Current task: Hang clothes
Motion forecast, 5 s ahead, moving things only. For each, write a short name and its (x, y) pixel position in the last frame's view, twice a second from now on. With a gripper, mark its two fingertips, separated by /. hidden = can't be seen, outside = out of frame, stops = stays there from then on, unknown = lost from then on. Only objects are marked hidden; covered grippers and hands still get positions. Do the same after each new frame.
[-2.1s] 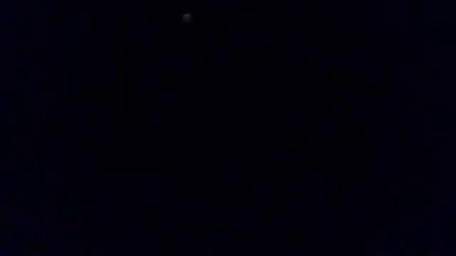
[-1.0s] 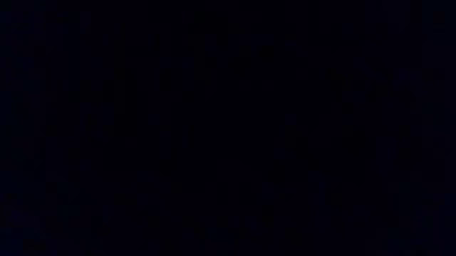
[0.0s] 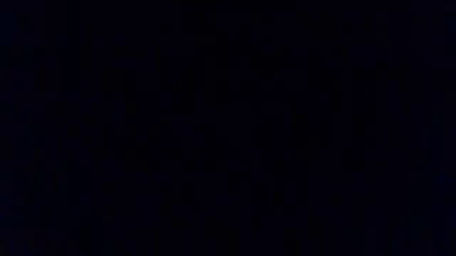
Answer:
crumpled black garment: (228, 128) (228, 128) (228, 128) (232, 139) (236, 150) (239, 156) (239, 156) (232, 157) (223, 159) (214, 160) (212, 160)
left gripper: outside outside outside outside outside (175, 80)/(183, 77) (151, 102)/(164, 99) (155, 100)/(168, 97) (165, 92)/(177, 88) (176, 83)/(187, 79) (178, 82)/(189, 77)

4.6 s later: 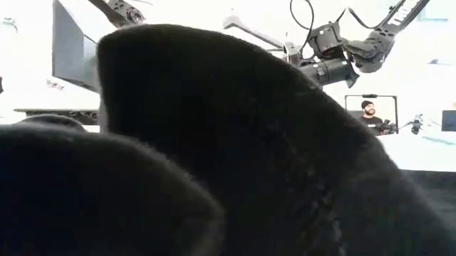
crumpled black garment: (212, 160) (212, 160) (212, 160) (212, 160) (212, 160) (212, 160) (212, 160) (212, 160) (232, 162) stops
left gripper: (178, 82)/(189, 77) (178, 82)/(189, 77) (178, 82)/(189, 77) (178, 82)/(189, 77) (178, 82)/(189, 77) (178, 82)/(189, 77) (175, 85)/(185, 80) (170, 87)/(180, 82) (160, 85)/(170, 80) (157, 89)/(167, 84) (154, 93)/(163, 89)

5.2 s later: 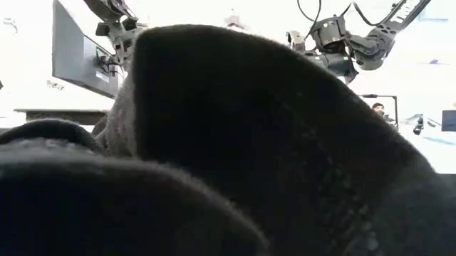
black t-shirt: (178, 137) (178, 134) (178, 137) (178, 137) (178, 137) (175, 131) (170, 122) (167, 116) (168, 116) (170, 116) (172, 115)
crumpled black garment: (232, 162) (233, 162) (233, 162) (233, 162) (233, 162) (234, 162) (235, 162) (235, 162) (230, 160) (219, 157) (209, 156)
left gripper: (153, 95)/(162, 91) (165, 90)/(172, 86) (164, 75)/(171, 71) (165, 81)/(172, 78) (167, 88)/(173, 84) (170, 82)/(176, 78) (175, 67)/(181, 63) (178, 58)/(183, 54) (178, 55)/(183, 51) (180, 49)/(185, 46) (185, 44)/(190, 41)
right gripper: (260, 68)/(262, 76) (261, 68)/(264, 76) (261, 68)/(264, 76) (261, 68)/(264, 76) (261, 68)/(264, 76) (265, 57)/(268, 67) (271, 40)/(274, 53) (283, 42)/(286, 56) (288, 72)/(292, 84) (271, 91)/(275, 99) (258, 95)/(262, 101)

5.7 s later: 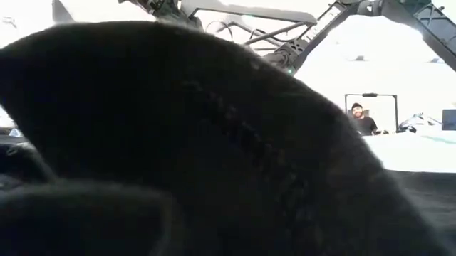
black t-shirt: (175, 114) (178, 111) (179, 110) (177, 110) (177, 109) (183, 107) (193, 104) (198, 103) (199, 103) (210, 95) (214, 91)
gray plastic hanger: (228, 26) (216, 43) (199, 59) (185, 66) (181, 61) (176, 60) (177, 57) (184, 51) (191, 43) (193, 24) (194, 16)
crumpled black garment: (196, 155) (220, 174) (235, 183) (234, 179) (234, 177) (233, 175) (232, 172) stops
stack of gray hangers: hidden hidden (157, 148) (160, 148) (164, 148) (174, 147) (172, 152) (168, 155) (168, 154) (167, 150) (167, 149)
left gripper: (192, 38)/(197, 34) (189, 46)/(193, 42) (183, 54)/(187, 51) (176, 59)/(180, 55) (171, 55)/(175, 51) (163, 55)/(168, 52) (169, 53)/(173, 50) (179, 48)/(183, 45) (183, 40)/(187, 36) (182, 24)/(185, 20) (182, 18)/(186, 14)
right gripper: (239, 101)/(243, 105) (247, 98)/(251, 102) (256, 96)/(260, 100) (262, 96)/(266, 99) (262, 91)/(266, 94) (262, 68)/(266, 71) (252, 46)/(256, 50) (245, 38)/(249, 42) (256, 18)/(259, 33) (266, 11)/(267, 24) (255, 23)/(259, 17)

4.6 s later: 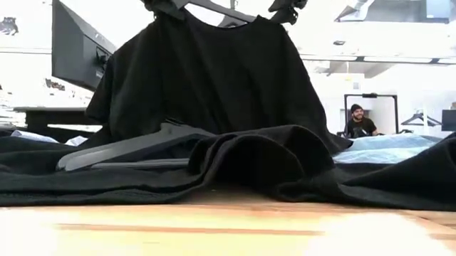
black t-shirt: (212, 93) (214, 91) (216, 92) (212, 95) (213, 96) (217, 96) (221, 96) (223, 95) (217, 93) (215, 90) (214, 86)
gray plastic hanger: (194, 21) (195, 14) (197, 17) (197, 19) (201, 20) (207, 22) (213, 23) (217, 22) (215, 15) (214, 10) (210, 3)
left gripper: (182, 21)/(185, 17) (182, 17)/(186, 14) (185, 21)/(189, 17) (187, 25)/(190, 21) (177, 37)/(181, 34) (170, 42)/(175, 39) (171, 38)/(175, 35) (171, 34)/(175, 30) (171, 32)/(175, 28) (175, 33)/(178, 29) (172, 23)/(175, 20)
right gripper: (268, 10)/(269, 23) (252, 26)/(256, 16) (230, 23)/(233, 18) (239, 30)/(241, 25) (248, 32)/(250, 27) (251, 32)/(253, 28) (252, 34)/(253, 29) (252, 34)/(254, 30) (252, 29)/(253, 25) (255, 24)/(257, 21) (270, 15)/(271, 11)

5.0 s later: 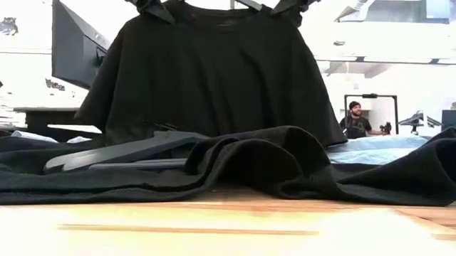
black t-shirt: (214, 86) (213, 84) (217, 84) (227, 90) (228, 90) (231, 88) (239, 90) (234, 89) (225, 88) (228, 91) (221, 90)
gray plastic hanger: (209, 3) (211, 2) (214, 4) (228, 22) (231, 23) (234, 23) (242, 28) (238, 25) (231, 24) stops
crumpled black garment: (228, 169) (228, 169) (225, 168) (206, 162) (194, 158) (194, 155) stops
stack of gray hangers: (161, 153) (161, 151) (161, 149) (173, 146) (185, 145) (191, 146) (194, 149) stops
left gripper: (172, 23)/(175, 20) (173, 21)/(176, 17) (168, 27)/(173, 24) (160, 21)/(164, 12) (156, 12)/(160, 0) (156, 13)/(161, 0) (159, 15)/(163, 0) (158, 40)/(163, 28) (155, 74)/(162, 67) (137, 111)/(144, 107) (147, 115)/(155, 109)
right gripper: (270, 15)/(271, 11) (267, 15)/(269, 11) (264, 16)/(265, 12) (267, 20)/(268, 17) (264, 17)/(266, 14) (265, 18)/(267, 15) (273, 26)/(274, 23) (275, 29)/(280, 32) (276, 31)/(286, 42) (258, 45)/(268, 61) (223, 104)/(236, 118)

